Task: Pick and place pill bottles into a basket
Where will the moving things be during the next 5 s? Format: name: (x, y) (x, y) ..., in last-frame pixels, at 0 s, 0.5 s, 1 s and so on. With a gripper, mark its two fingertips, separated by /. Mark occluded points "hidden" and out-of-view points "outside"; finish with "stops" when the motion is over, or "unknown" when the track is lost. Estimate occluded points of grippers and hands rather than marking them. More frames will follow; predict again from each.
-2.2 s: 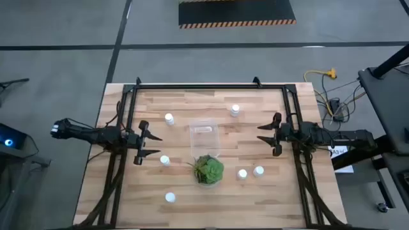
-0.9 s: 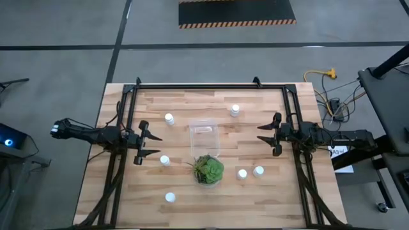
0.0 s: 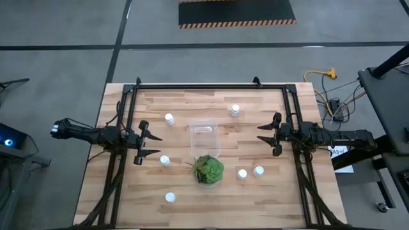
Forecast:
robot's right gripper: (257, 136)/(257, 128) (257, 136)/(257, 128) (257, 136)/(257, 128) (257, 136)/(257, 128) (257, 136)/(257, 128) (262, 128)/(260, 124) (295, 101)/(289, 98) (338, 89)/(331, 81) (315, 82)/(310, 71) (273, 99)/(271, 89) (261, 118)/(259, 108)

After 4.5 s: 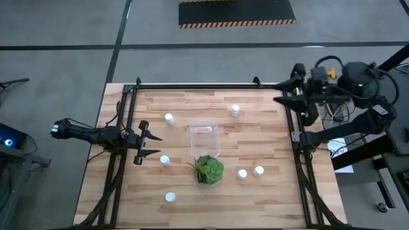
robot's right gripper: (273, 99)/(271, 89) (261, 118)/(259, 108) (255, 138)/(253, 128) (262, 157)/(259, 148) (265, 169)/(262, 160) (262, 173)/(260, 163) (262, 176)/(259, 162) (260, 177)/(256, 163) (259, 176)/(255, 163) (258, 177)/(254, 163) (259, 176)/(256, 168)

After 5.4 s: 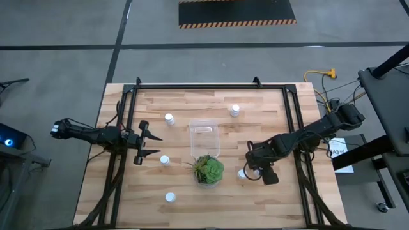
white pill bottle: (258, 171) (254, 157) (242, 144) (218, 143) hidden (212, 149) stops
robot's right gripper: (259, 174)/(257, 168) (254, 162)/(253, 156) (241, 148)/(240, 142) (218, 143)/(216, 137) (211, 147)/(209, 142) (211, 150)/(209, 145) (214, 152)/(212, 147) (212, 152)/(209, 144) (211, 151)/(208, 141) (217, 149)/(213, 138) (234, 159)/(231, 147)

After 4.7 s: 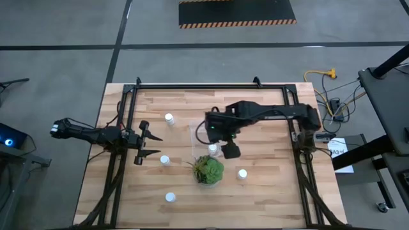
robot's right gripper: (222, 150)/(219, 139) (239, 167)/(236, 155) (244, 175)/(242, 162) (243, 175)/(241, 163) (243, 176)/(240, 165) (244, 180)/(241, 168) (243, 180)/(241, 169) (242, 181)/(239, 170) (241, 180)/(239, 171) (240, 178)/(239, 172) (237, 171)/(236, 165)

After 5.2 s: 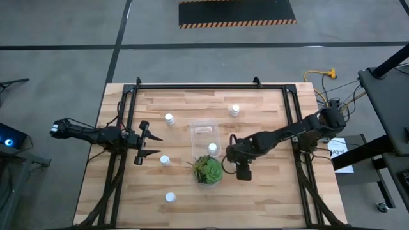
white pill bottle: (236, 165) (234, 151) (230, 128) (224, 116) (207, 119) (199, 123) (211, 128) (214, 133) (212, 135) (209, 136) (209, 137)
robot's right gripper: (236, 169)/(236, 163) (233, 156)/(234, 150) (228, 135)/(229, 129) (222, 118)/(223, 112) (206, 120)/(207, 114) (200, 124)/(200, 119) (210, 131)/(210, 125) (212, 137)/(212, 132) (210, 140)/(209, 134) stops

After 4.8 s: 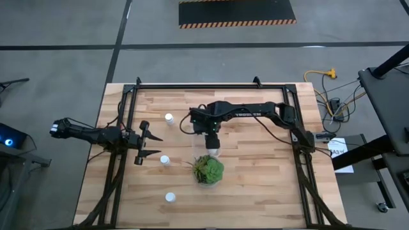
robot's right gripper: (208, 139)/(207, 133) (209, 140)/(208, 134) (209, 140)/(209, 134) (208, 138)/(207, 131) (206, 132)/(206, 124) (208, 119)/(209, 111) (217, 108)/(218, 100) (228, 99)/(229, 92) (238, 94)/(239, 88) (239, 98)/(242, 93) (234, 100)/(239, 96)

